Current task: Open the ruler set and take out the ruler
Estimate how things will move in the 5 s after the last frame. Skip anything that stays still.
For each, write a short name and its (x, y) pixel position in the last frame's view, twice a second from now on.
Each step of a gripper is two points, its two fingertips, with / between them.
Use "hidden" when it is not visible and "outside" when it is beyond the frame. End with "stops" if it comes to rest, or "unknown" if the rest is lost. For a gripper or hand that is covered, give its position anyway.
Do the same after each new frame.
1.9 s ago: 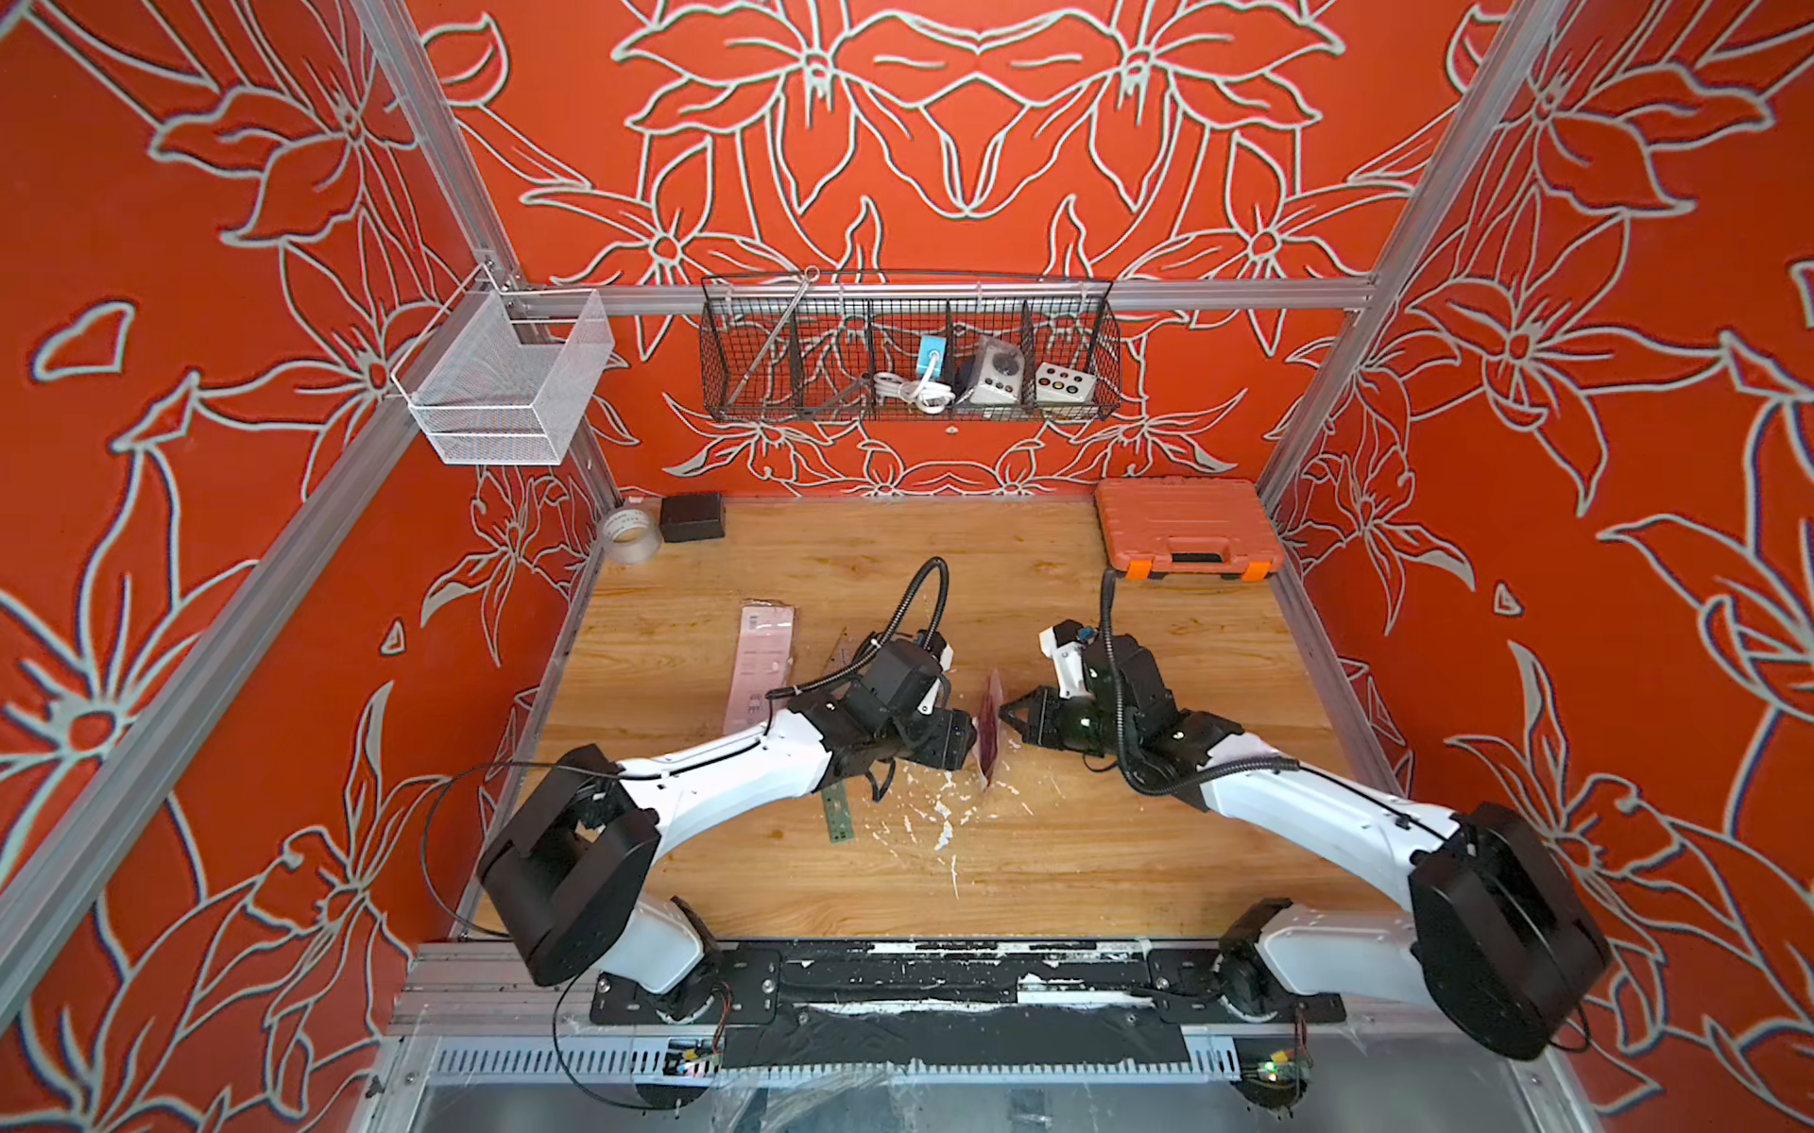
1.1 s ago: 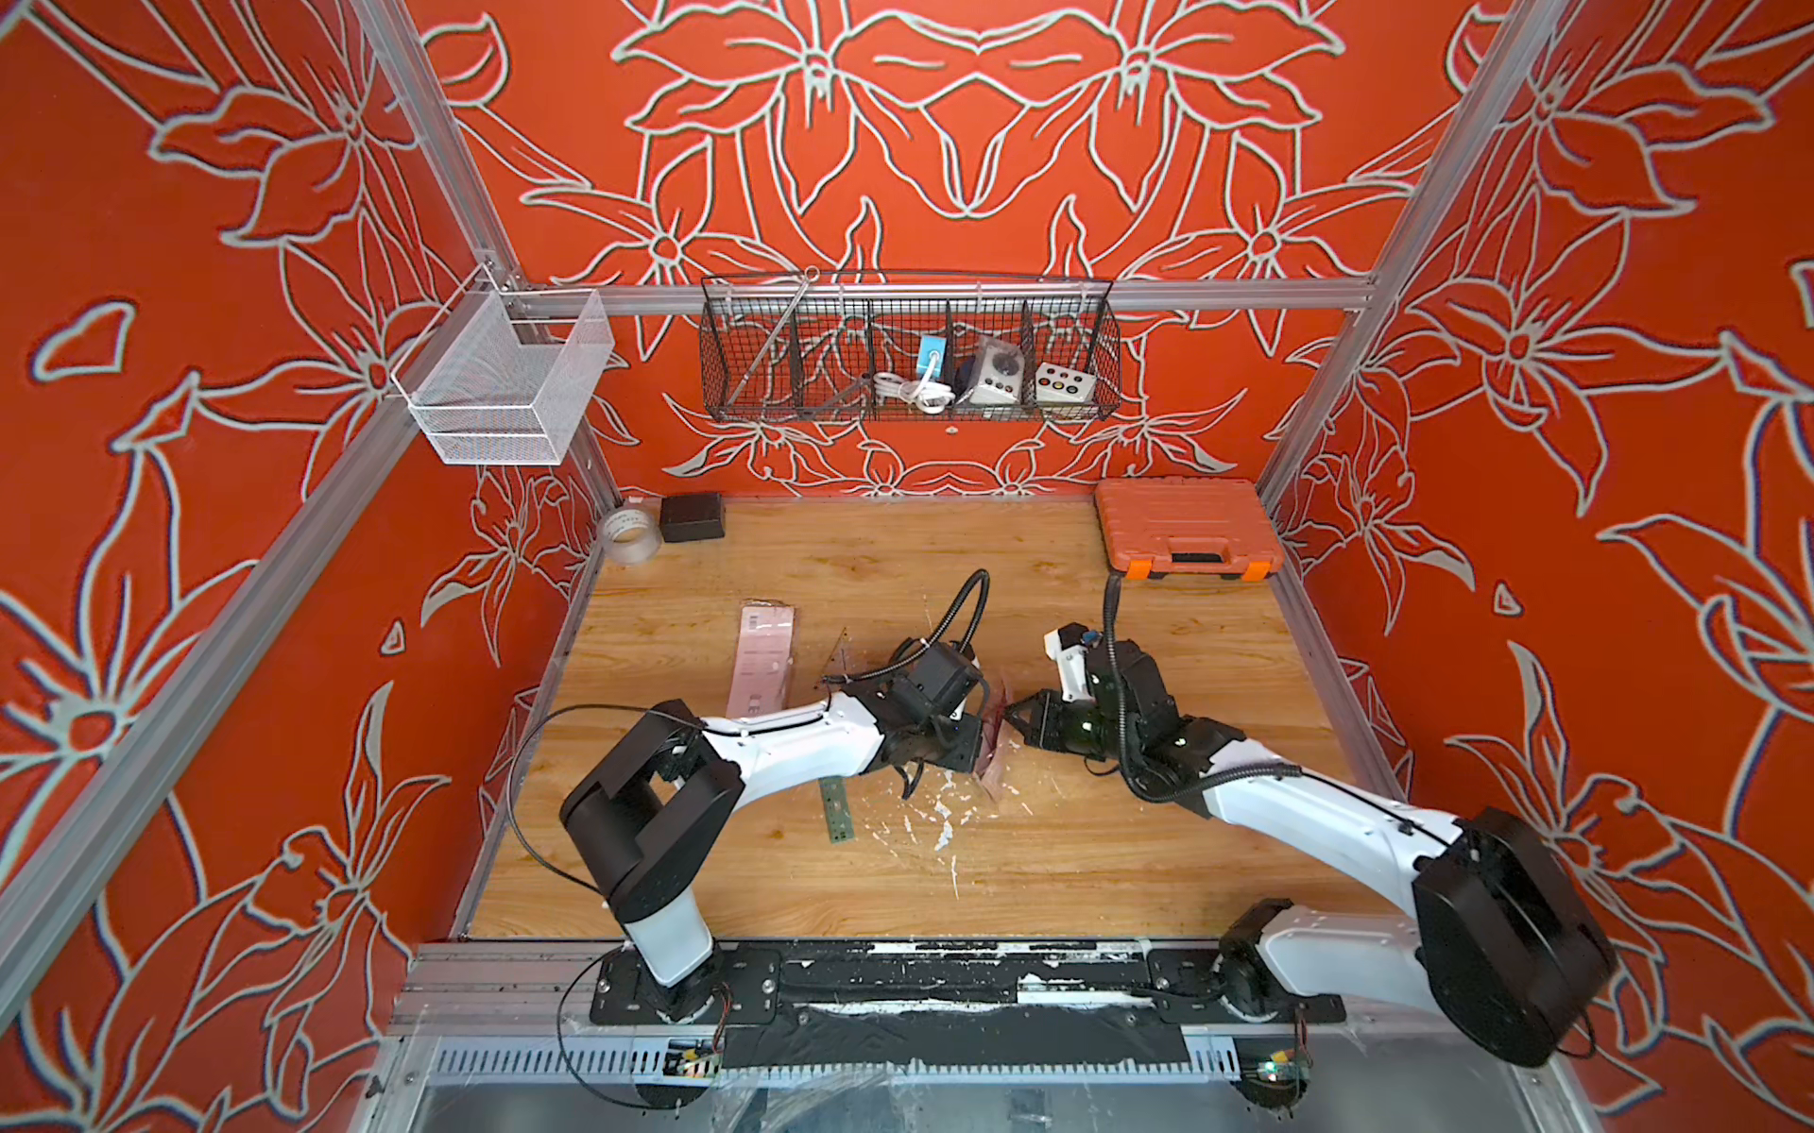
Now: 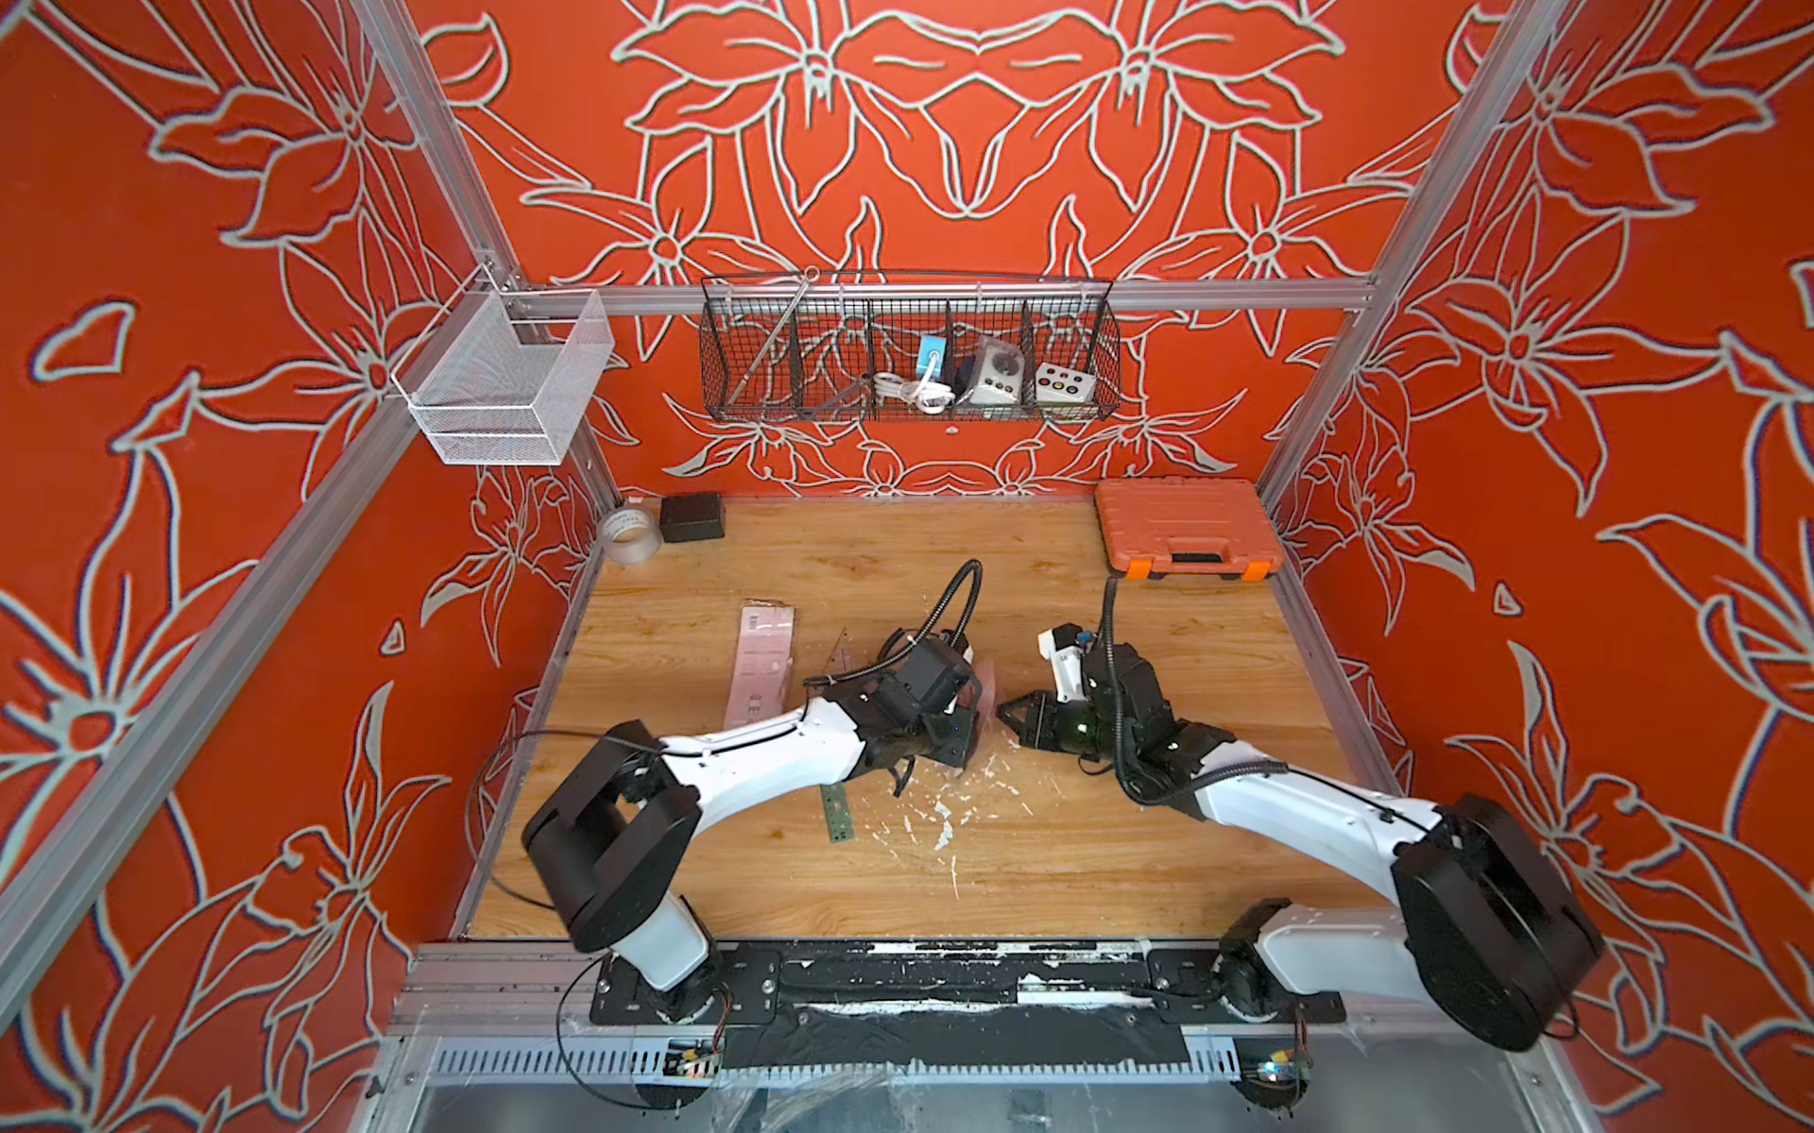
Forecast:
small pink set square: hidden hidden hidden hidden hidden hidden hidden (964, 705) (987, 705) (1050, 675) (1078, 660)
right gripper: (995, 708)/(998, 717) (982, 721)/(985, 730) (991, 690)/(994, 702) (980, 713)/(983, 722) (976, 712)/(979, 720) (970, 715)/(973, 723) (967, 716)/(970, 725) (966, 717)/(969, 722) (1009, 703)/(1012, 709) (1067, 676)/(1069, 682) (1093, 657)/(1100, 670)

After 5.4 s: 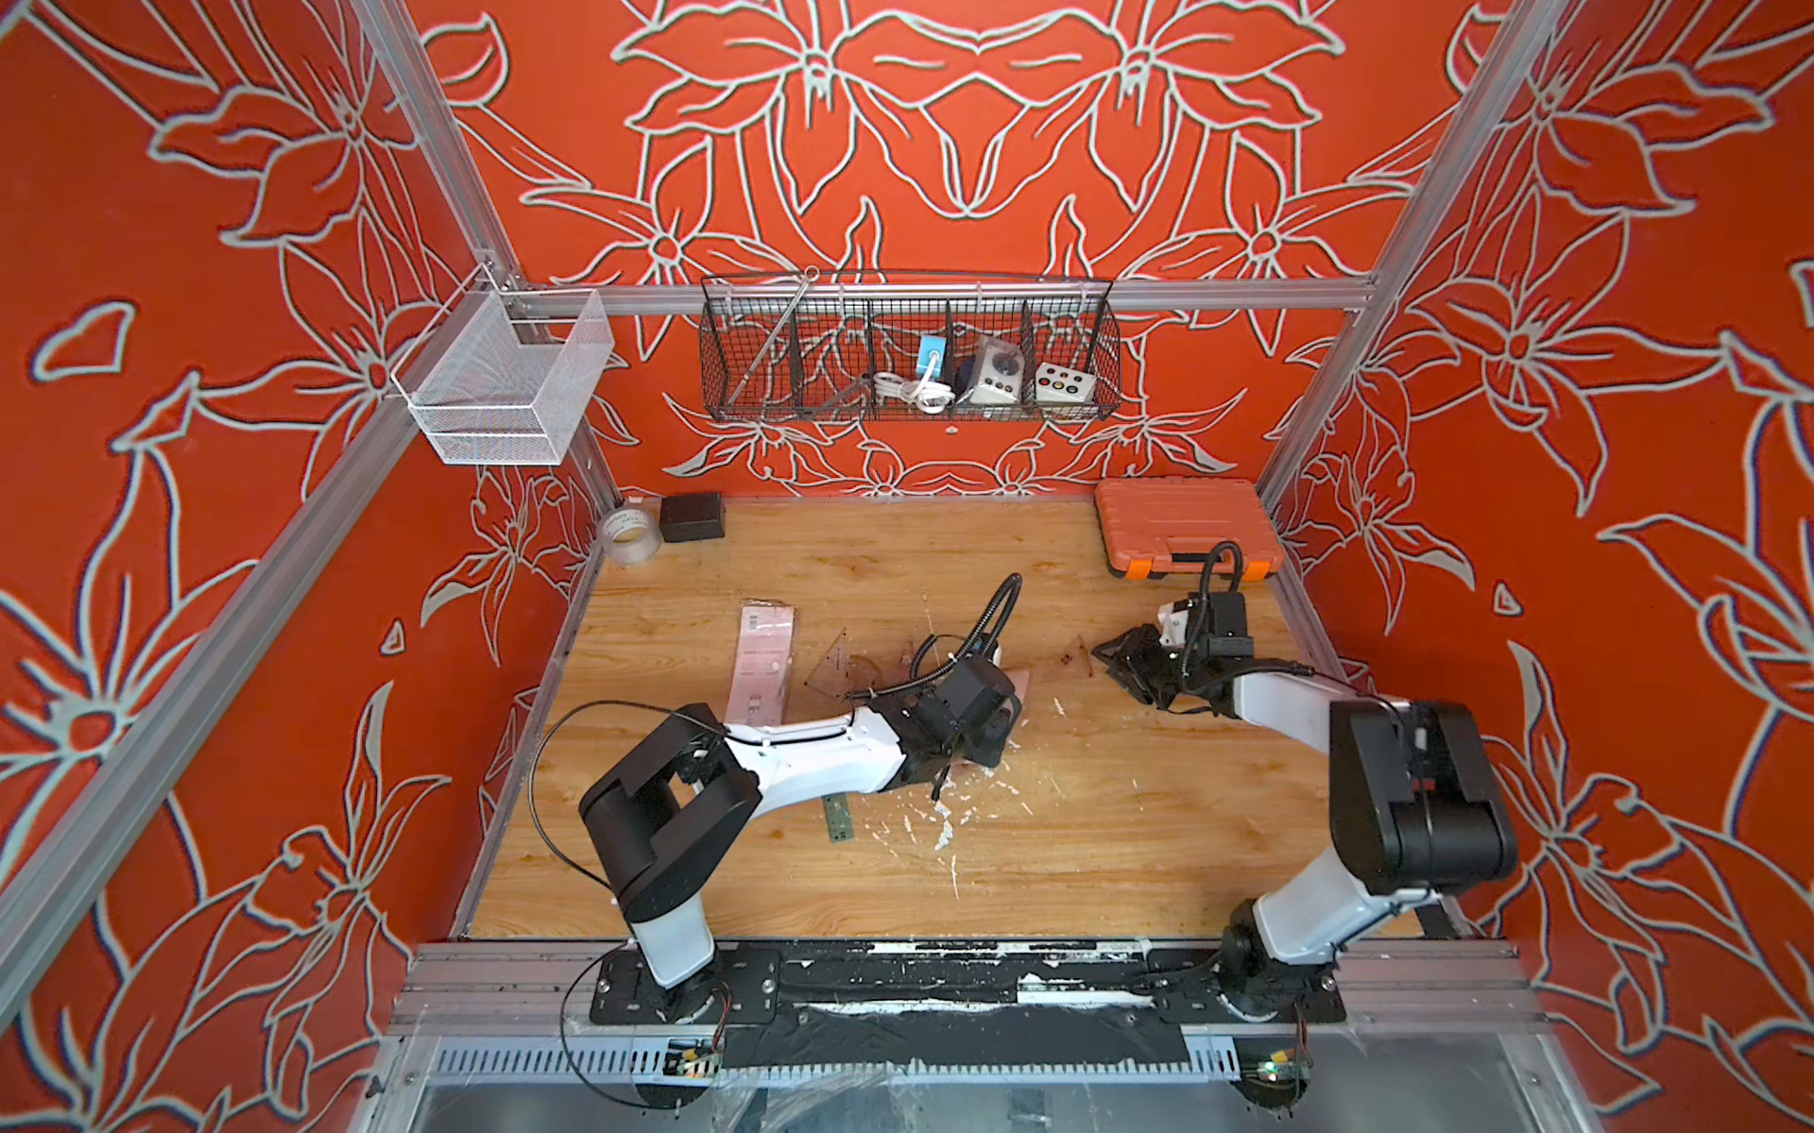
pink plastic ruler pouch: (995, 719) (995, 731) (992, 731) (984, 734) (978, 734) (973, 735) stops
pink protractor: hidden hidden hidden hidden hidden hidden (991, 731) (994, 731) (1002, 724) (1057, 704) (1122, 682)
long pink set square: hidden hidden hidden hidden hidden hidden (994, 725) (997, 725) (1007, 721) (1065, 700) (1133, 676)
left gripper: (998, 739)/(1003, 725) (989, 751)/(995, 736) (986, 753)/(992, 739) (981, 756)/(986, 742) (981, 758)/(986, 744) (978, 759)/(984, 745) (973, 759)/(979, 745) (970, 759)/(976, 745) stops
right gripper: (1091, 649)/(1105, 671) (1066, 688)/(1074, 702) (1009, 719)/(1015, 731) (995, 731)/(1001, 742) (995, 725)/(999, 735) (996, 720)/(999, 727) (1001, 717)/(1004, 722) (1001, 723)/(1004, 729) (1012, 716)/(1015, 722) (1068, 695)/(1071, 701) (1134, 673)/(1137, 679)

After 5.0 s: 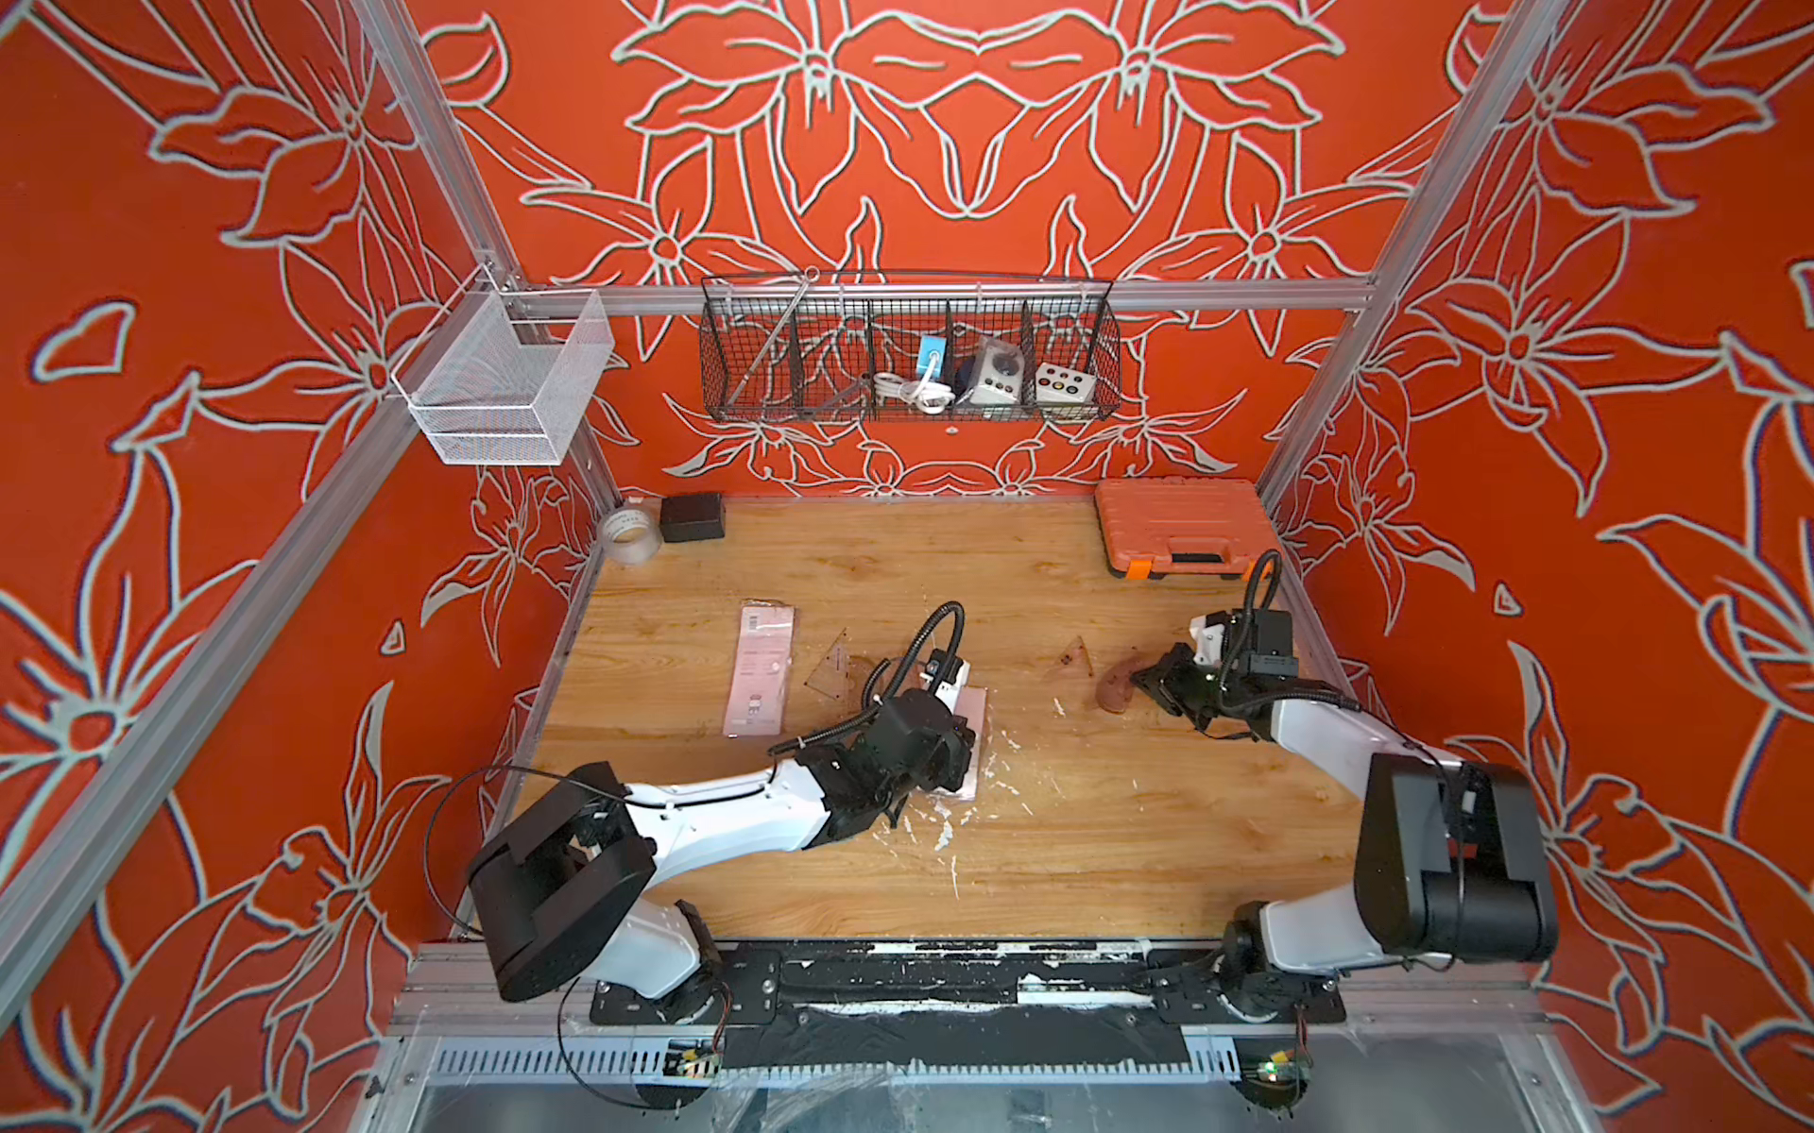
right gripper: (1131, 674)/(1134, 680) (1151, 662)/(1165, 683) (1135, 664)/(1154, 688) (1053, 697)/(1063, 714) (997, 727)/(1002, 742) (990, 734)/(996, 749) (983, 723)/(989, 735) (968, 718)/(975, 730) (971, 723)/(980, 736) (975, 717)/(983, 729) (972, 709)/(980, 721)

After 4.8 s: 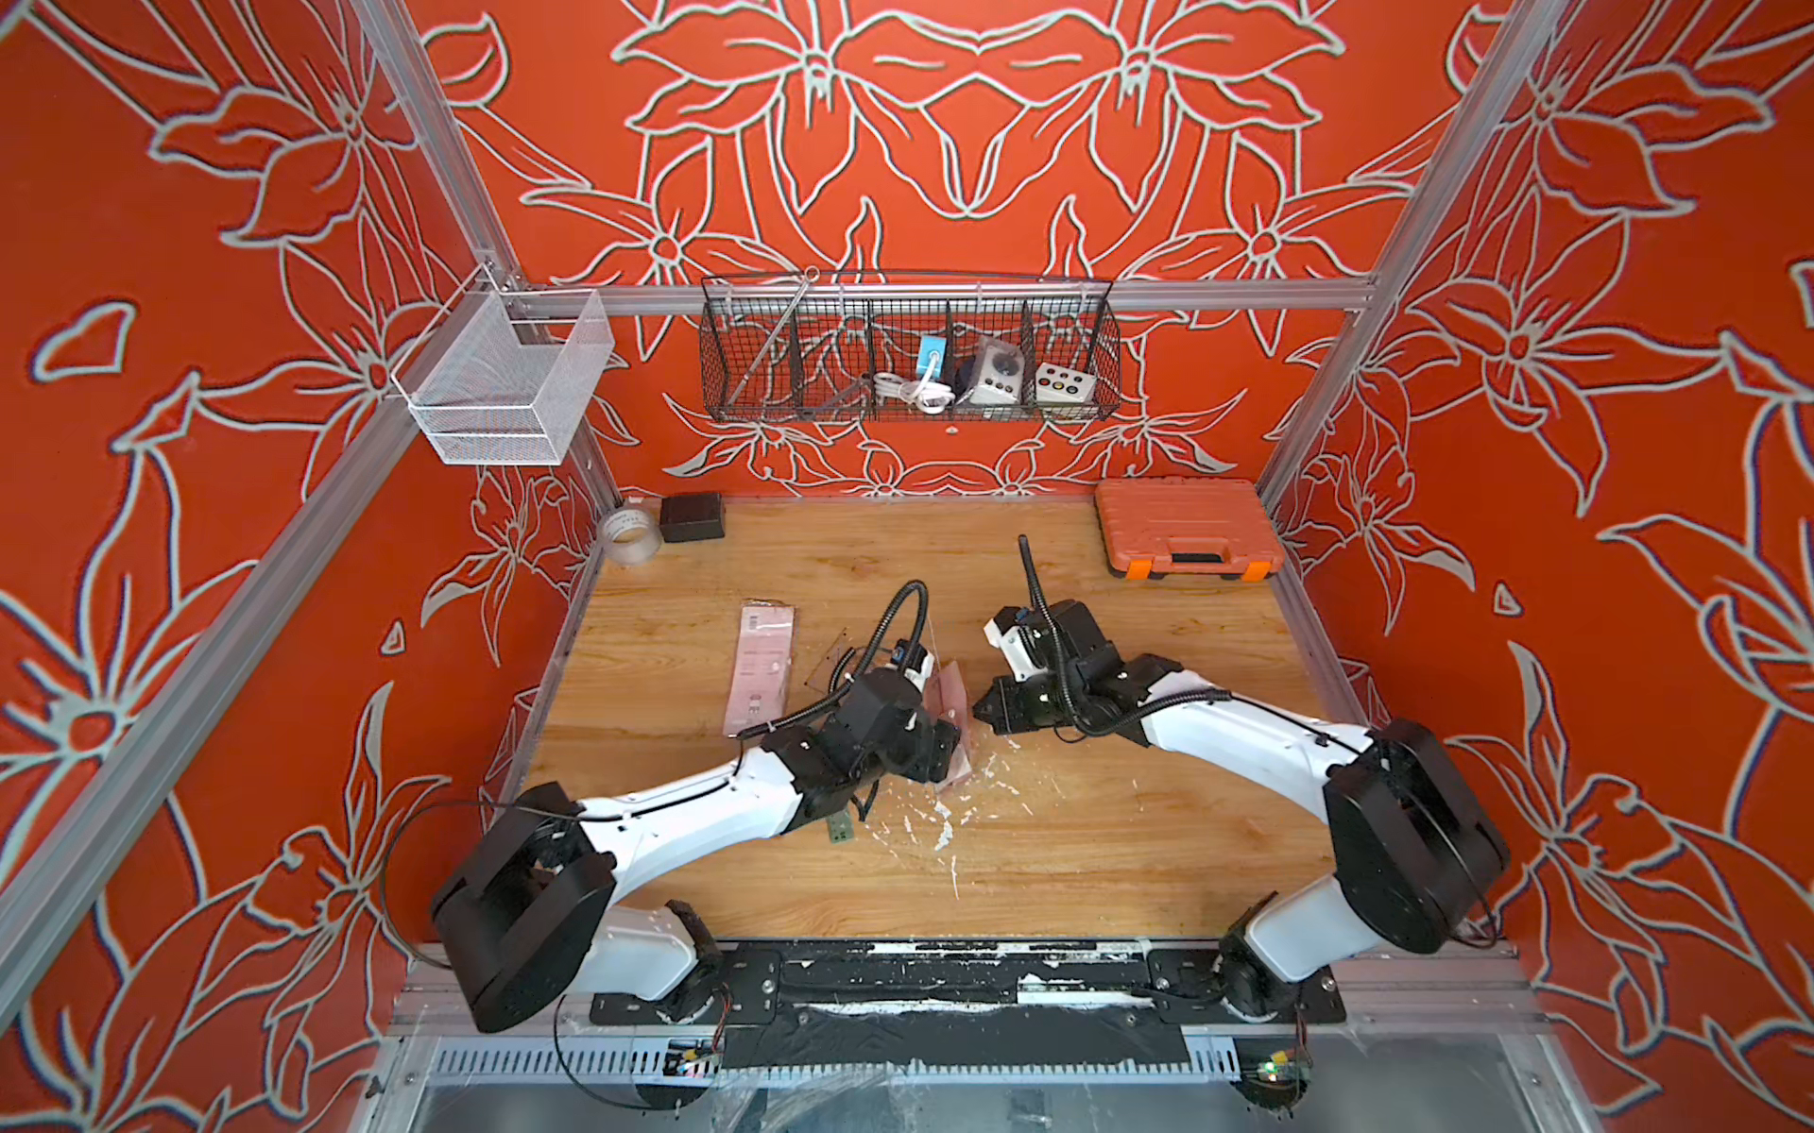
left gripper: (947, 759)/(955, 736) (952, 751)/(961, 731) (939, 756)/(948, 733) (954, 759)/(962, 739) (976, 751)/(982, 737) (978, 737)/(981, 723) (941, 734)/(946, 717) (949, 740)/(954, 723) stops

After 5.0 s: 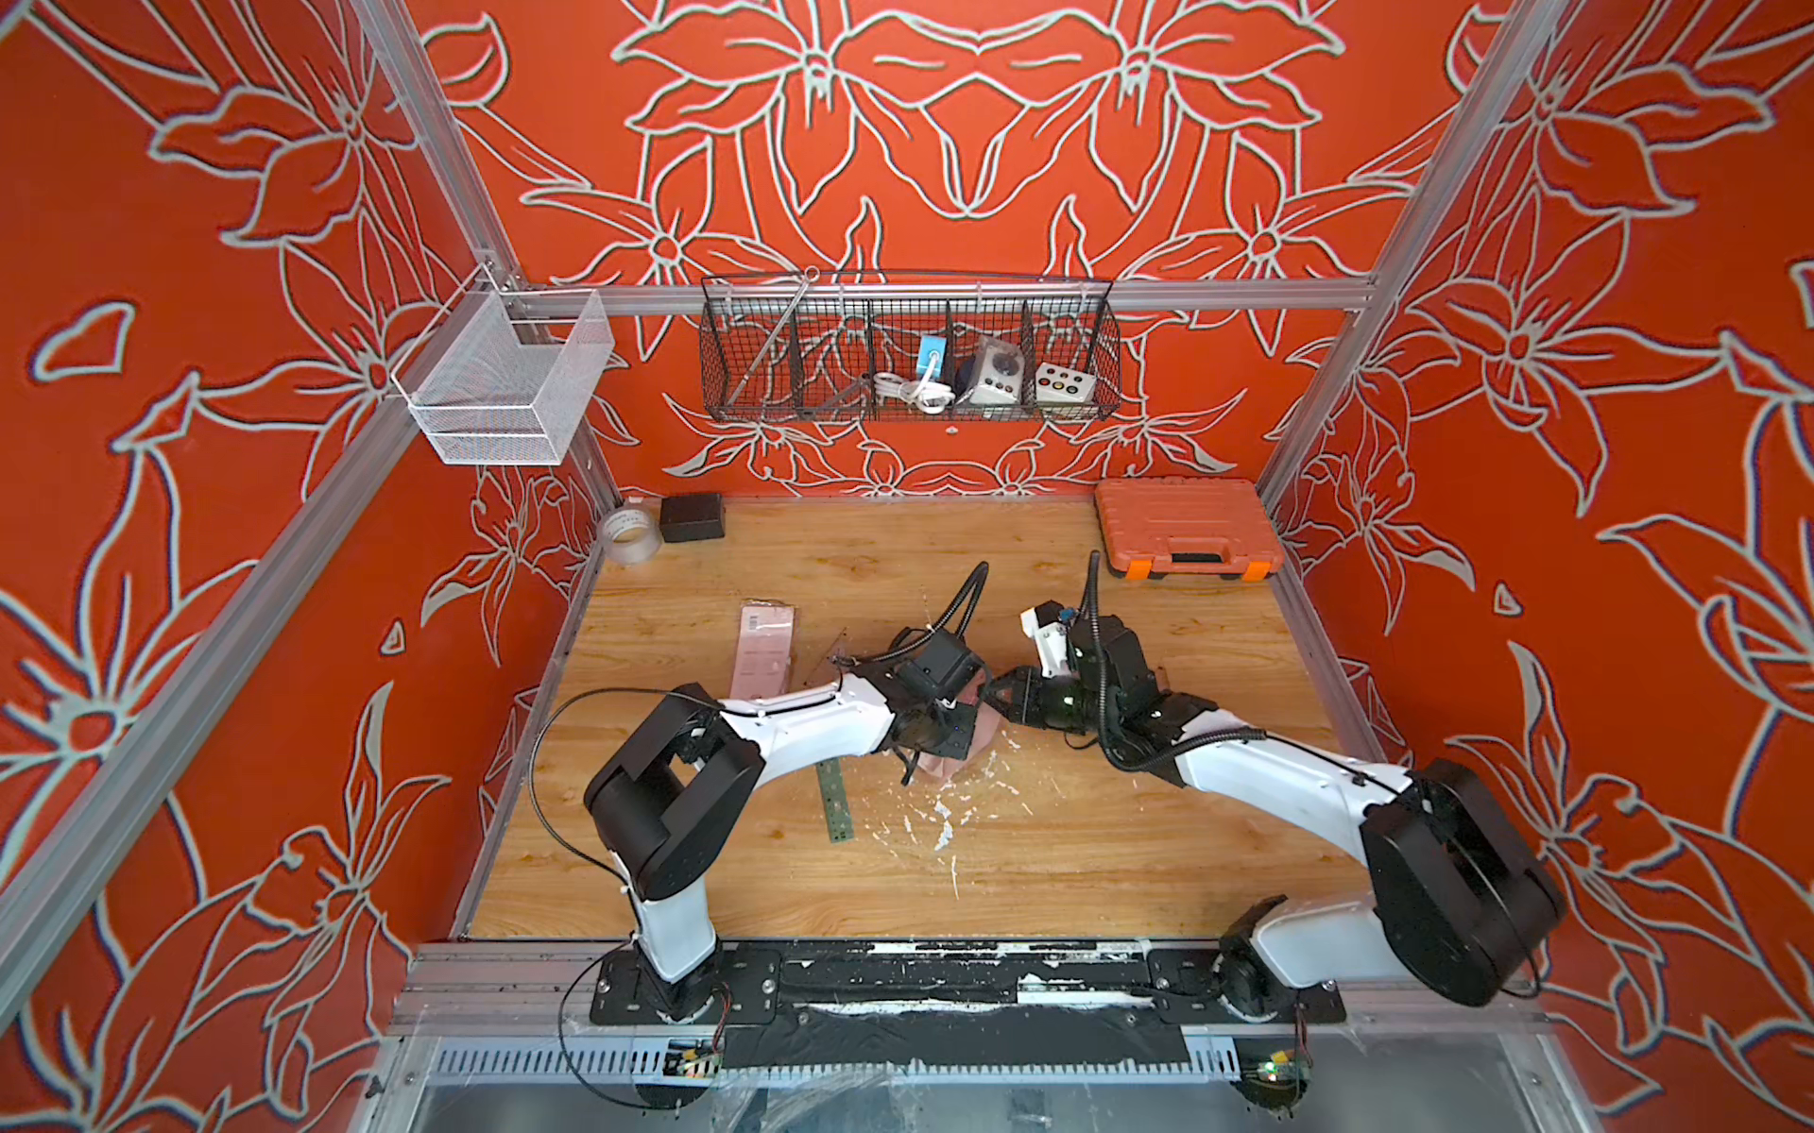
pink plastic ruler pouch: (961, 725) (964, 724) (968, 723) (972, 720) (975, 717) (975, 709) (975, 705) (1006, 656) (1002, 642) stops
pink straight ruler: hidden hidden hidden hidden (984, 700) (989, 684) (995, 668) (1075, 657) (1080, 737) (1068, 775) (1059, 768)
left gripper: (961, 745)/(966, 728) (961, 748)/(966, 731) (961, 752)/(966, 735) (967, 750)/(973, 733) (978, 745)/(984, 728) (979, 741)/(984, 724) (975, 739)/(981, 722) (1015, 678)/(1023, 663) (1027, 656)/(1043, 636) (1009, 650)/(1028, 624) (977, 648)/(995, 617)
right gripper: (978, 688)/(984, 700) (975, 696)/(980, 706) (975, 699)/(978, 708) (981, 696)/(984, 705) (992, 691)/(995, 700) (996, 676)/(999, 681) (998, 654)/(1001, 660) (1097, 631)/(1100, 636) (1094, 711)/(1097, 717) (1076, 750)/(1080, 757) (1064, 743)/(1072, 754)

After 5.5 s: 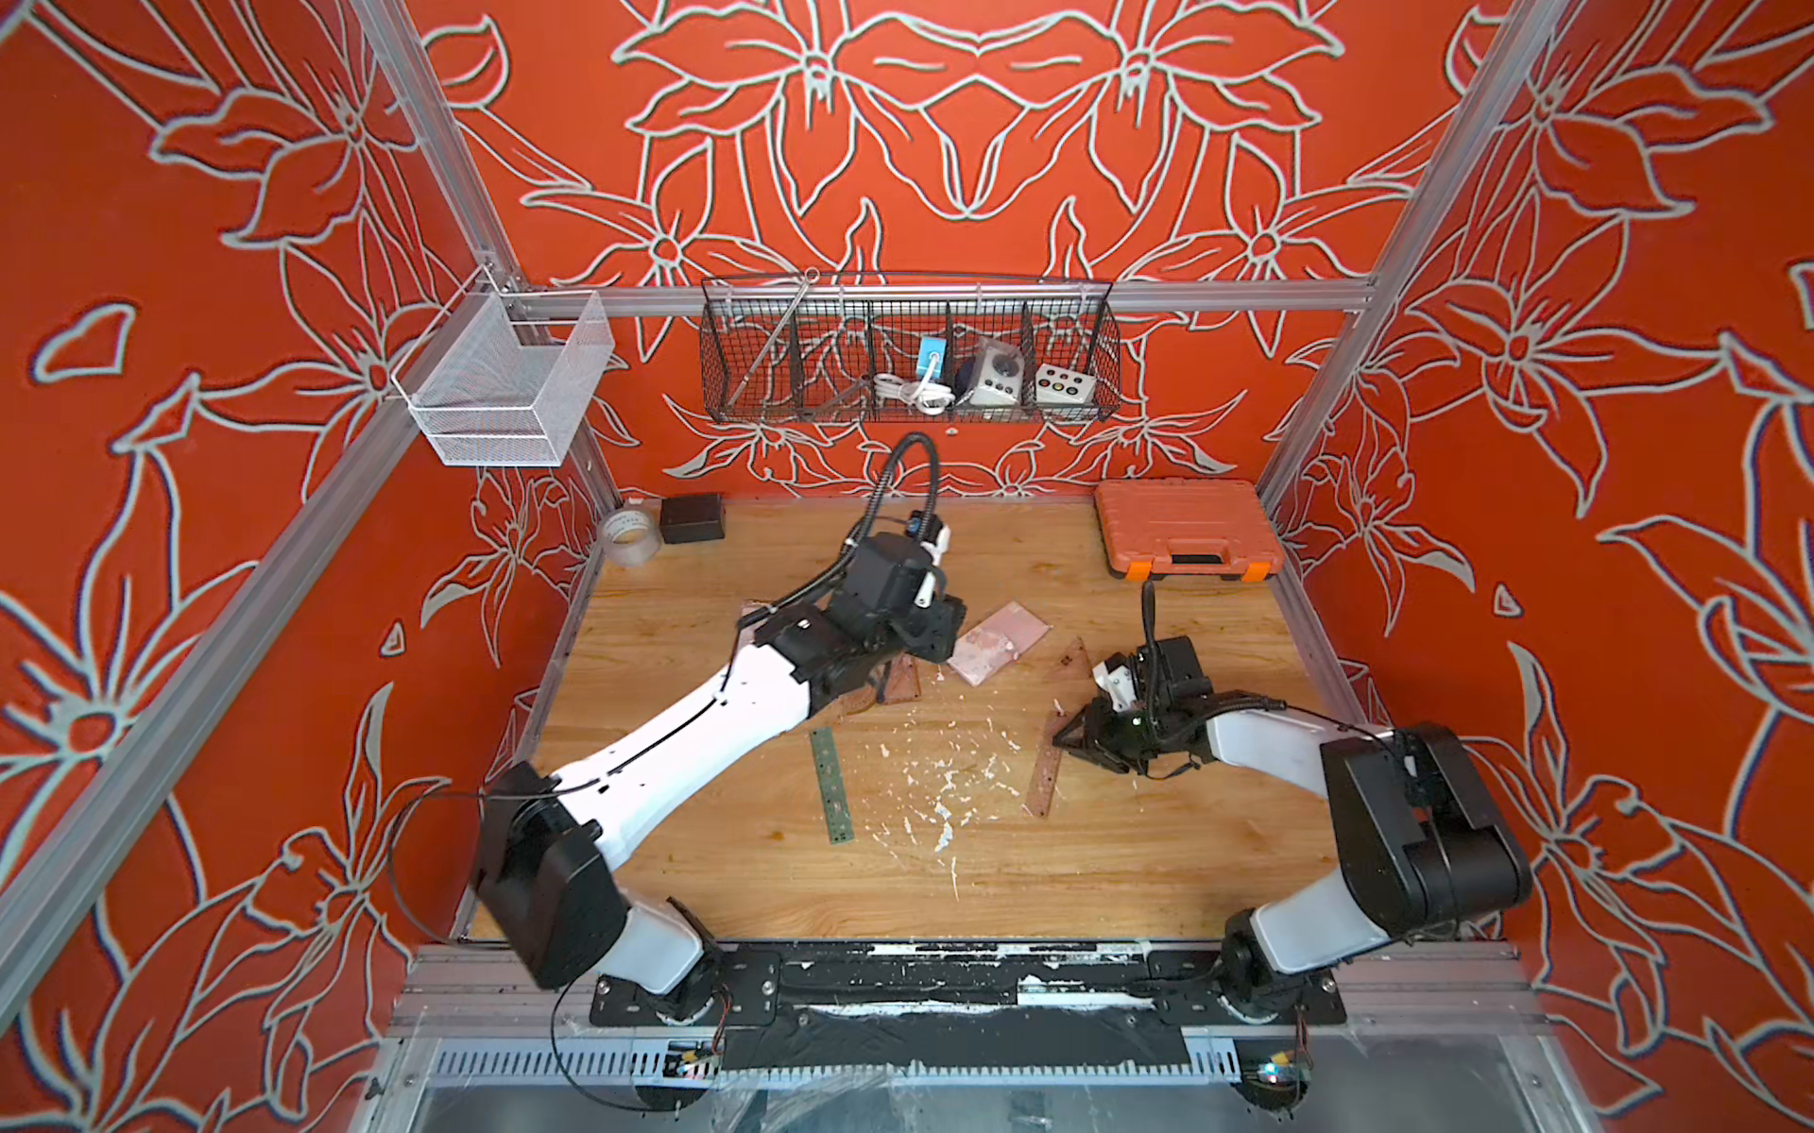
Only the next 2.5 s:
left gripper: (944, 646)/(961, 609) (816, 697)/(811, 646) (757, 714)/(740, 677) (762, 709)/(746, 669) stops
right gripper: (1052, 736)/(1063, 751) (1120, 657)/(1134, 688) (1216, 674)/(1190, 714) (1197, 665)/(1176, 705) (1177, 656)/(1162, 696) (1170, 656)/(1155, 696)

